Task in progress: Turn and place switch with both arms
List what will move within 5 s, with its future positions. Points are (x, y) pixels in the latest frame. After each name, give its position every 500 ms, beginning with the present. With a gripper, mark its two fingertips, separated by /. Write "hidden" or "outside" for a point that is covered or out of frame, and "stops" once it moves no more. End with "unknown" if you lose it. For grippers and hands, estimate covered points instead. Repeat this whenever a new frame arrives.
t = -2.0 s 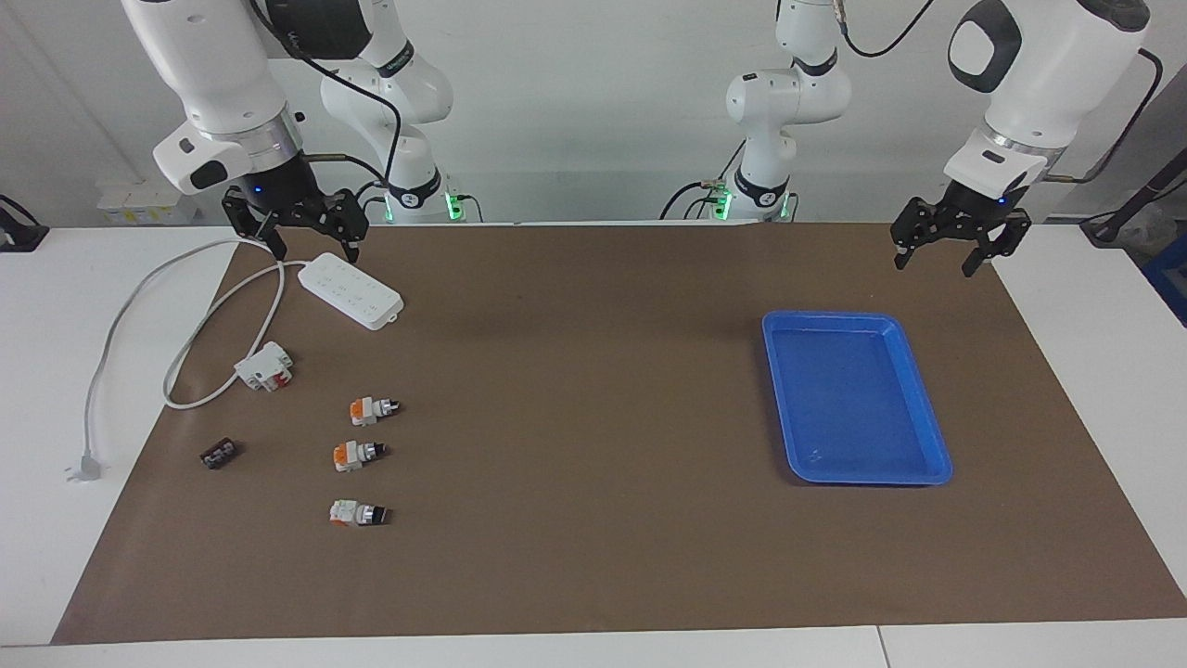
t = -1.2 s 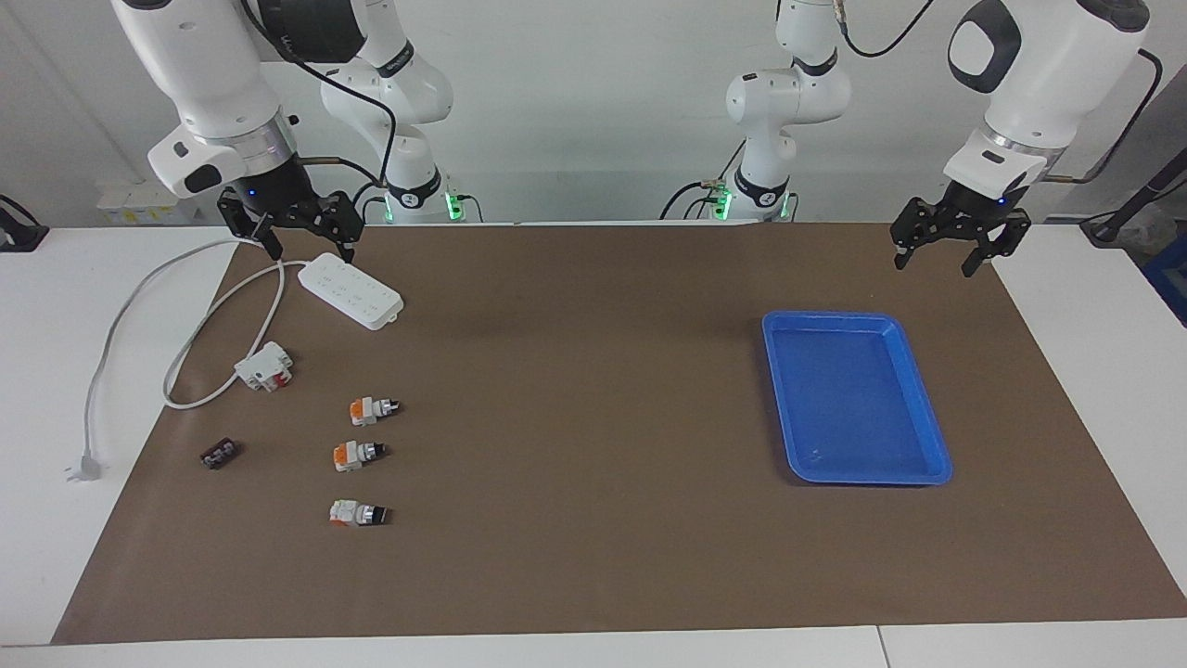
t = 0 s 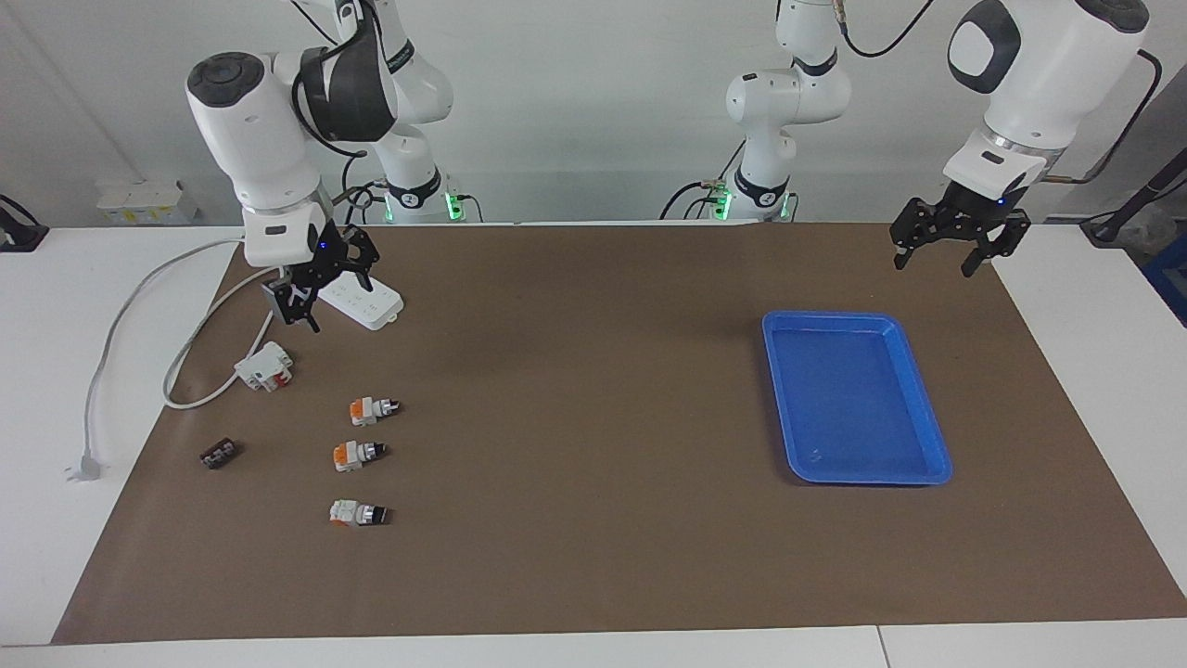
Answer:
orange and white rotary switch with black knob: (375, 410) (375, 410) (375, 410) (375, 410) (375, 410) (375, 406) (386, 394) (462, 349) (512, 312) (533, 287) (546, 272)
robot's left gripper: (903, 264)/(966, 271) (902, 265)/(966, 271) (902, 265)/(965, 271) (900, 265)/(963, 272) (900, 266)/(962, 272) (900, 266)/(962, 272) (902, 265)/(965, 271) (846, 269)/(906, 281) (719, 257)/(762, 282) (622, 251)/(645, 271) (579, 258)/(594, 272)
robot's right gripper: (317, 330)/(365, 292) (341, 380)/(368, 334) (346, 417)/(350, 370) (357, 425)/(349, 380) (368, 427)/(357, 384) (365, 422)/(359, 393) (374, 411)/(374, 391) (450, 366)/(448, 346) (502, 332)/(498, 312) (527, 306)/(524, 286) (542, 292)/(539, 271)

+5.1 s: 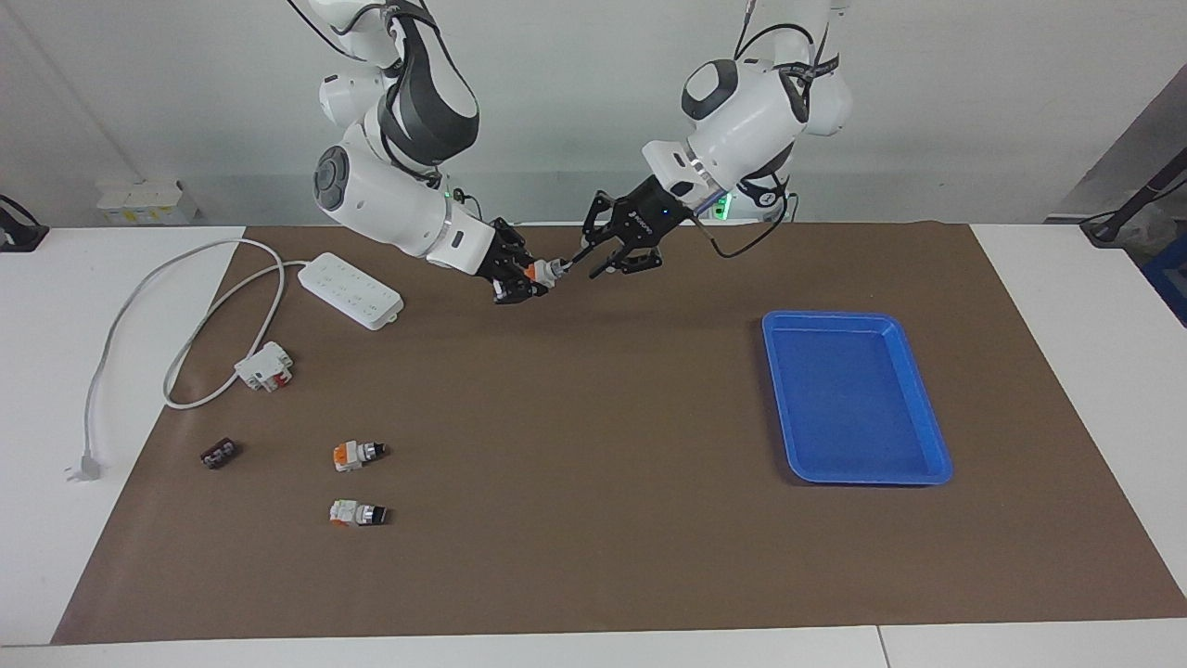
robot's left gripper: (575, 260)/(590, 275) (569, 266)/(584, 280) (560, 259)/(574, 273) (557, 257)/(570, 271) (559, 257)/(569, 270) (563, 260)/(567, 266) (563, 259)/(567, 265) (562, 259)/(567, 264) (558, 256)/(562, 259) (554, 252)/(557, 253) (553, 253)/(556, 251)

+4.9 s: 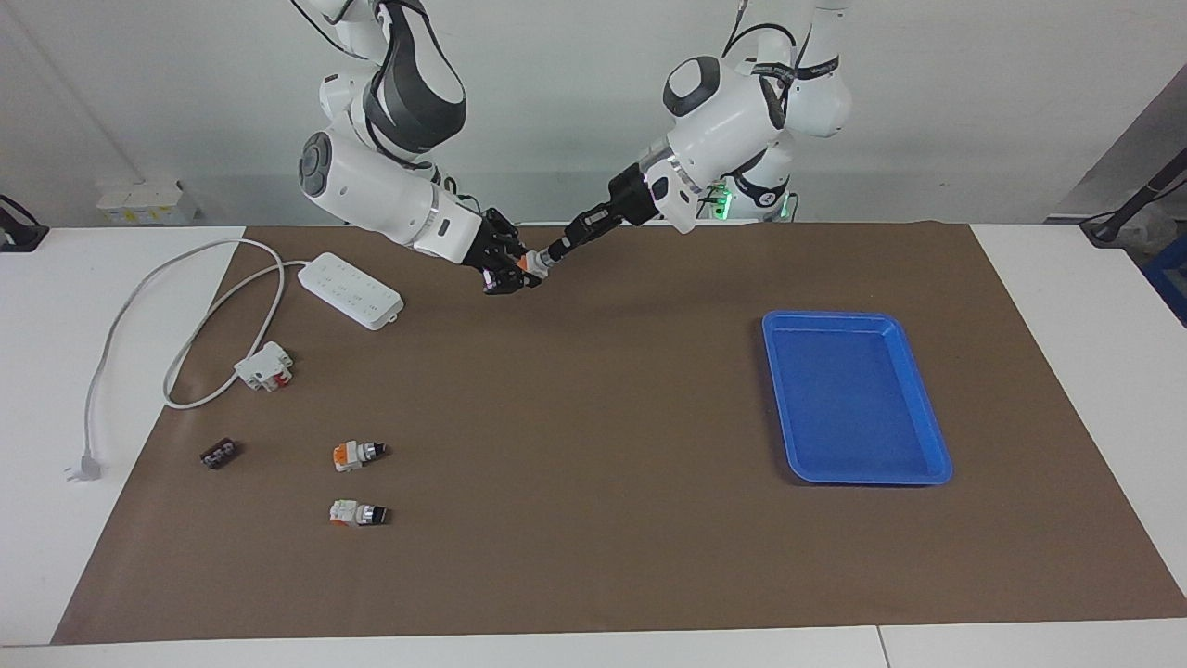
orange and white rotary switch with black knob: (540, 262) (541, 262) (544, 264) (560, 277) (630, 311) (753, 344) (827, 345) (849, 347) stops
robot's left gripper: (553, 252)/(556, 252) (555, 254)/(557, 252) (557, 255)/(559, 253) (568, 264)/(570, 262) (634, 302)/(637, 300) (766, 333)/(770, 332) (844, 336)/(849, 335) (864, 328)/(881, 327) (871, 284)/(920, 285) (878, 239)/(939, 242) (876, 252)/(941, 256)
robot's right gripper: (536, 283)/(534, 262) (537, 283)/(534, 262) (538, 283)/(536, 262) (534, 294)/(528, 247) (481, 311)/(486, 262) (418, 318)/(439, 268) (362, 316)/(404, 267) (324, 324)/(387, 287) (282, 322)/(356, 307) (270, 280)/(338, 280) (273, 259)/(338, 262)

